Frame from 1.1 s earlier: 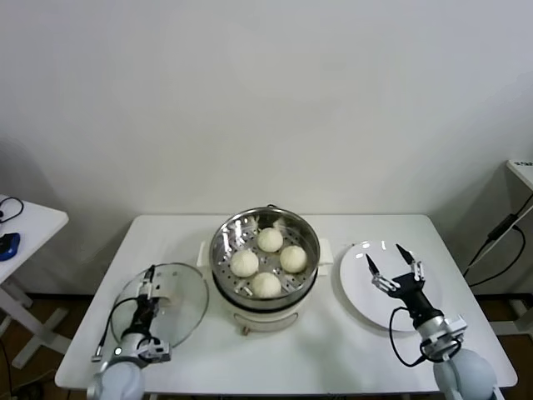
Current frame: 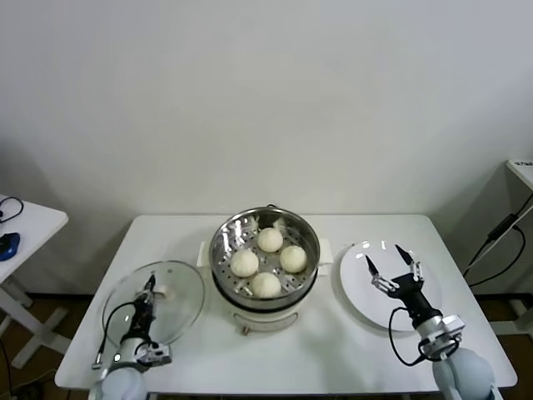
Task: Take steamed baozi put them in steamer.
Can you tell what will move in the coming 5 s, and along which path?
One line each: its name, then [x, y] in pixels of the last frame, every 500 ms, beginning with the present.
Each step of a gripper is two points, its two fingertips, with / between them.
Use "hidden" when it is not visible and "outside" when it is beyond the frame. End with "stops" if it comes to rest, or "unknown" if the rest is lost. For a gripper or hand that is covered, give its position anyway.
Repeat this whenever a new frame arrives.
glass lid with white handle: [154, 303] [140, 290] [145, 272] [183, 261] [227, 255] [257, 252] [268, 248] [266, 250] stops
robot's left gripper: [151, 277]/[152, 279] [133, 262]/[134, 264] [130, 235]/[131, 237] [169, 228]/[170, 230] [218, 220]/[220, 222] [248, 218]/[249, 220] [261, 213]/[262, 216] [260, 216]/[260, 219] [261, 218]/[261, 221] stops

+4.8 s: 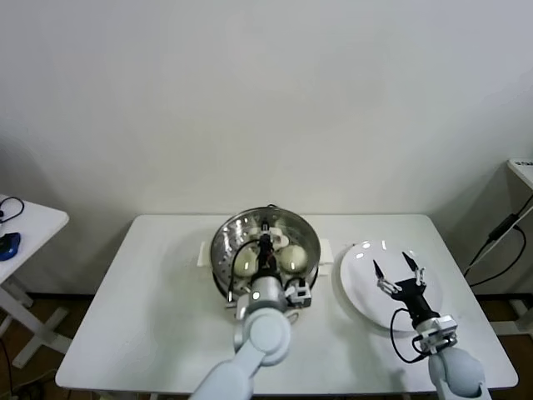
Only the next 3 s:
robot's left gripper: [263, 220]/[264, 222] [264, 218]/[265, 222] [257, 208]/[261, 227] [256, 209]/[263, 235] [248, 213]/[259, 240] [212, 218]/[233, 243] [138, 238]/[176, 251]

